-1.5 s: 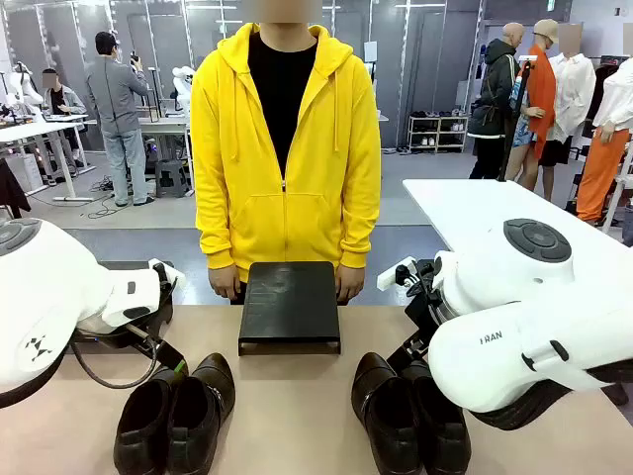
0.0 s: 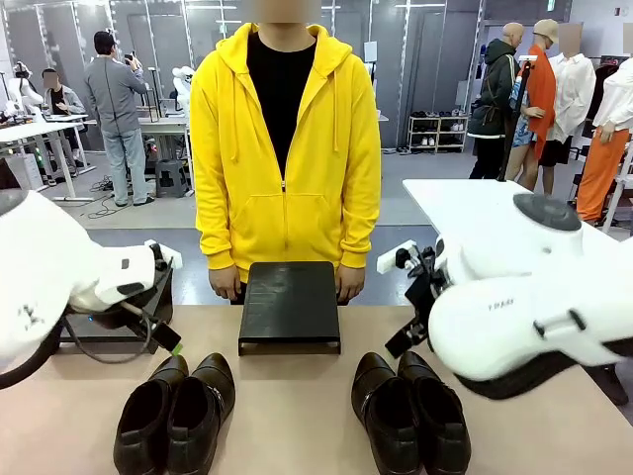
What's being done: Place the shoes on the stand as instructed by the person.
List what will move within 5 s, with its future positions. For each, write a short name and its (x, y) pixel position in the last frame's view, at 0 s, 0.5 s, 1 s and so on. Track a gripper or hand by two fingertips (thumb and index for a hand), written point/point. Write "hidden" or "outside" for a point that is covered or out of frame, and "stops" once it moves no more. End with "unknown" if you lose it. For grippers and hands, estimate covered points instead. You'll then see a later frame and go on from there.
hand on the left: (238, 291)/(233, 299) (238, 291)/(233, 299) (238, 291)/(233, 299) (239, 291)/(234, 299) (244, 286)/(238, 294) (252, 267)/(243, 278) (168, 173)/(162, 177) (156, 227)/(136, 243) (160, 245)/(138, 265) (165, 242)/(143, 261) (172, 237)/(149, 255)
hand on the right: (337, 291)/(340, 301) (337, 291)/(340, 301) (337, 291)/(340, 301) (338, 291)/(341, 301) (343, 289)/(346, 299) (360, 287)/(363, 296) (341, 289)/(344, 298) (335, 291)/(338, 300) (335, 293)/(339, 302) (338, 295)/(343, 303) (351, 295)/(356, 304)
robot's left gripper: (179, 352)/(148, 332) (159, 329)/(135, 317) (30, 288)/(48, 300) outside outside outside outside outside outside outside (75, 280)/(40, 298)
robot's right gripper: (425, 330)/(391, 353) (437, 306)/(404, 321) (511, 293)/(504, 279) outside outside stops

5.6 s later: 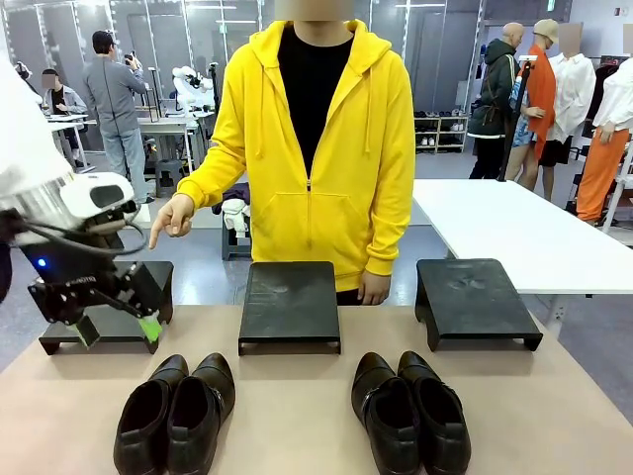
pair of black leather shoes: (173, 416) (173, 416) (173, 416) (173, 416) (173, 416) (172, 416) (170, 417) (152, 399) (139, 349) (127, 332) (115, 315)
robot's left gripper: (156, 340)/(99, 343) (165, 374)/(105, 379) (187, 391)/(129, 397) (194, 406)/(138, 408) (188, 421)/(152, 422) (176, 424)/(158, 426) (172, 427)/(167, 427) (153, 399)/(149, 399) (140, 348)/(136, 348) (138, 355)/(134, 355) (125, 333)/(121, 333)

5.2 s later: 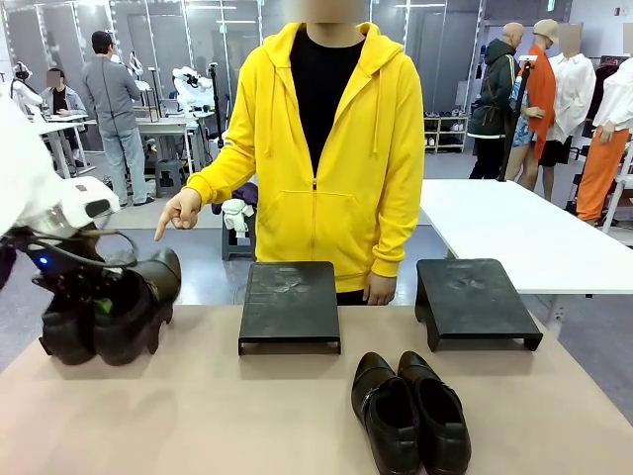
pair of black leather shoes: (110, 308) (95, 274) (96, 271) (102, 279) (106, 285) (108, 287) stops
hand on the left: (183, 225)/(156, 239) (179, 220)/(153, 228) (175, 216)/(148, 223) (169, 211)/(141, 223) (167, 212)/(139, 225) (164, 215)/(137, 229) (202, 216)/(190, 225) (225, 236)/(220, 243) (238, 269)/(233, 276) (245, 289)/(241, 296) (245, 288)/(241, 296)
hand on the right: (365, 297)/(370, 305) (364, 297)/(369, 305) (362, 297)/(367, 305) (360, 297)/(365, 305) (359, 297)/(364, 305) (356, 297)/(361, 305) (357, 295)/(362, 304) (357, 294)/(361, 303) stops
robot's left gripper: (107, 309)/(103, 309) (89, 272)/(85, 272) (89, 275)/(85, 274) (95, 282)/(92, 282) (100, 289)/(97, 289) (107, 292)/(94, 291) (117, 281)/(79, 280) (115, 277)/(75, 275) (115, 278)/(76, 277) (115, 278)/(76, 277) (109, 271)/(70, 277)

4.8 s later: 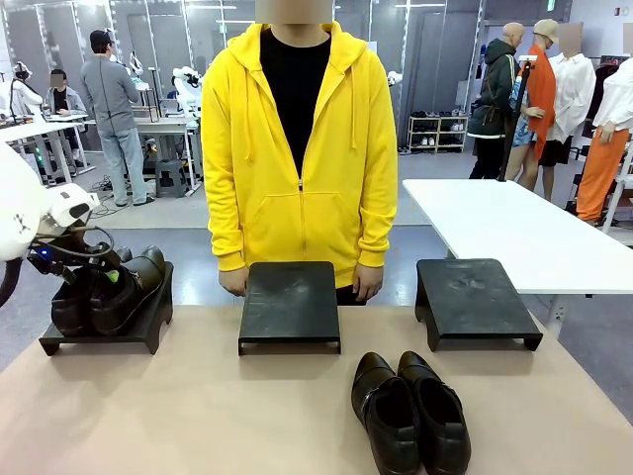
hand on the left: (245, 288)/(241, 296) (245, 289)/(241, 297) (246, 289)/(242, 297) (247, 288)/(243, 296) (250, 277)/(246, 286) (226, 172)/(226, 179) (251, 180)/(250, 198) (276, 226)/(270, 253) (277, 224)/(270, 252) (283, 224)/(274, 252) (289, 224)/(279, 253)
hand on the right: (354, 291)/(357, 300) (354, 291)/(357, 301) (356, 292)/(359, 301) (355, 292)/(358, 301) (350, 291)/(353, 300) (340, 289)/(343, 299) (335, 288)/(339, 297) (334, 289)/(339, 298) (338, 290)/(342, 299) (345, 290)/(349, 299) (352, 290)/(355, 299)
robot's left gripper: (115, 279)/(75, 279) (77, 244)/(41, 261) outside outside outside outside stops
robot's right gripper: outside outside outside outside outside outside outside outside outside (547, 290)/(520, 265) (478, 328)/(431, 319)

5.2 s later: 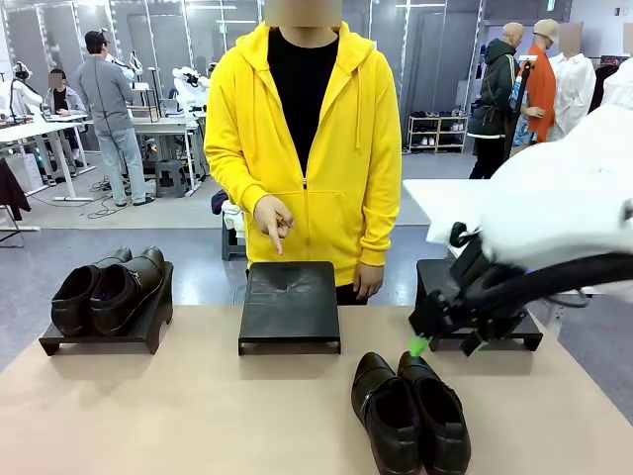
pair of black leather shoes: (411, 415) (411, 415) (411, 415) (411, 415) (411, 415) (411, 415) (412, 405) (398, 353) (366, 287) (307, 262) (282, 264)
robot's right gripper: (464, 351)/(414, 347) (438, 385)/(387, 388) (443, 402)/(392, 407) (420, 428)/(417, 428) (423, 429)/(412, 430) (419, 429)/(415, 430) (421, 424)/(417, 424) (426, 352)/(422, 353) (375, 285)/(371, 285) (308, 263)/(304, 264) (283, 269)/(280, 269)

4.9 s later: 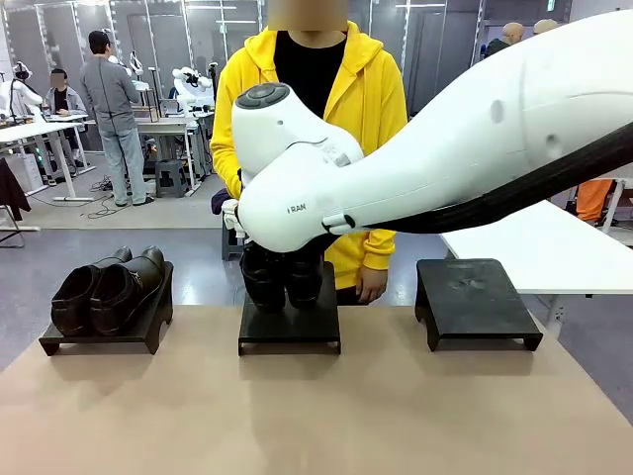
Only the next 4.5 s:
pair of black leather shoes: (282, 263) (281, 269) (285, 277) (289, 286) stops
hand on the left: outside outside outside outside outside (261, 233)/(256, 246) (257, 255)/(252, 266) (253, 277)/(248, 287) (248, 291)/(244, 299) (247, 289)/(242, 297)
robot's right gripper: (284, 268)/(281, 268) (281, 276)/(277, 276) (284, 281)/(281, 282) (289, 294)/(286, 294) (302, 290)/(274, 292) (308, 283)/(276, 285) stops

